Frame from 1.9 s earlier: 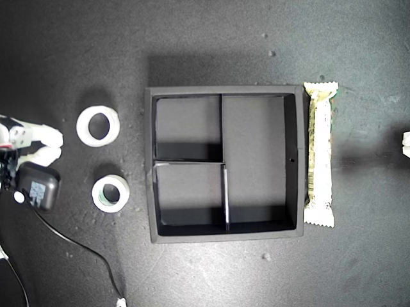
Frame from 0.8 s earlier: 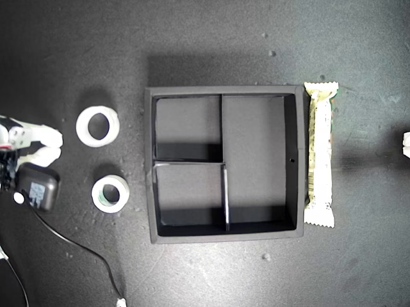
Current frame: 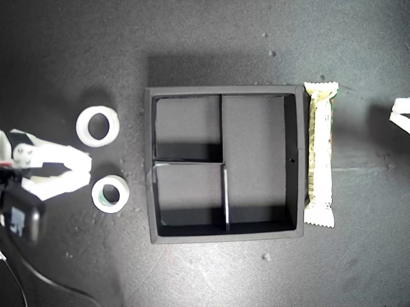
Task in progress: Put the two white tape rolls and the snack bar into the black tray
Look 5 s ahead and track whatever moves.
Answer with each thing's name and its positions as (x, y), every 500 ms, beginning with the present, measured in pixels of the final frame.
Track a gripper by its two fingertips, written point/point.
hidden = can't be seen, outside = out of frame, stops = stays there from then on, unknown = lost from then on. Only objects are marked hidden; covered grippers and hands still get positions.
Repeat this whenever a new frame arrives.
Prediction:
large white tape roll: (98, 126) (98, 126) (98, 126) (98, 126) (99, 125) (103, 120) (94, 119) (109, 117) (155, 114) (195, 110) (189, 112)
black divided tray: (225, 163) (225, 163) (225, 163) (225, 163) (225, 163) (225, 163) (225, 163) (222, 162) (213, 160) (206, 158) (206, 158)
robot's left gripper: (88, 171)/(88, 171) (119, 157)/(119, 149) (96, 154)/(101, 138) (86, 153)/(92, 138) (94, 145)/(100, 132) (96, 135)/(97, 133) (91, 134)/(92, 132) (88, 133)/(89, 131) (150, 123)/(151, 121) (177, 128)/(178, 126) (171, 128)/(172, 127)
robot's right gripper: (389, 115)/(389, 115) (385, 93)/(385, 92) (406, 112)/(406, 111) (364, 177)/(365, 166) (335, 198)/(333, 177) (341, 161)/(342, 142) (359, 152)/(362, 140) (352, 173)/(343, 166) (332, 168)/(310, 158) (340, 162)/(317, 151) (352, 163)/(325, 150)

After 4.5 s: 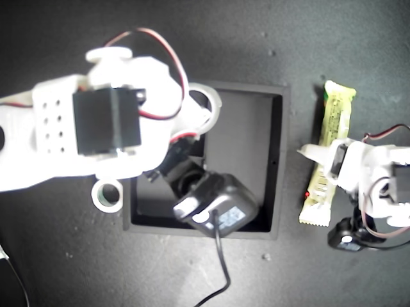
large white tape roll: (196, 109) (188, 112) (179, 111) (168, 123) (164, 126) (162, 124) (160, 123) (168, 122) (170, 122) (160, 129) (160, 129)
yellow snack bar: (329, 153) (319, 153) (327, 153) (321, 162) (322, 170) (325, 177) (329, 184) (266, 218) (248, 217) (245, 170) (245, 170)
robot's left gripper: (177, 128)/(178, 126) (169, 128)/(171, 127) (159, 130)/(161, 128) (141, 145)/(143, 144) (150, 144)/(151, 142) (150, 144)/(151, 142) (140, 142)/(141, 140) (147, 141)/(148, 139) (151, 141)/(161, 127) (110, 144)/(124, 121) (89, 207)/(99, 188)
robot's right gripper: (343, 162)/(320, 151) (351, 164)/(324, 151) (333, 172)/(318, 165) (334, 186)/(326, 183) (330, 188)/(313, 182) (332, 168)/(313, 157) (328, 186)/(324, 184) (266, 221)/(262, 219) (246, 228)/(233, 223) (304, 186)/(269, 175) outside/(407, 96)

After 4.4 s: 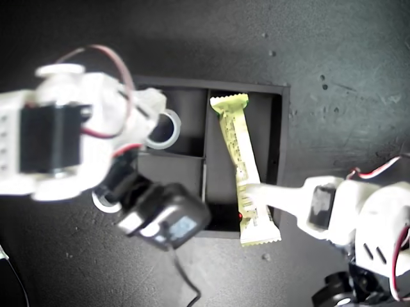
small white tape roll: (110, 194) (110, 194) (110, 194) (110, 194) (111, 195) (109, 195) (95, 188) (78, 179) (138, 187) (161, 191) (158, 194)
robot's left gripper: (128, 139)/(144, 117) (84, 202)/(95, 182) (102, 224)/(110, 207) (102, 227)/(110, 211) (105, 222)/(111, 208) (100, 203)/(104, 192) (86, 194)/(91, 179) (77, 195)/(78, 193) (156, 208)/(157, 207) (155, 206)/(165, 190) (70, 190)/(75, 180)
robot's right gripper: (288, 208)/(256, 196) (383, 122)/(369, 101) outside outside outside outside outside outside (391, 152)/(391, 152) (388, 152)/(388, 152) (386, 147)/(386, 147)

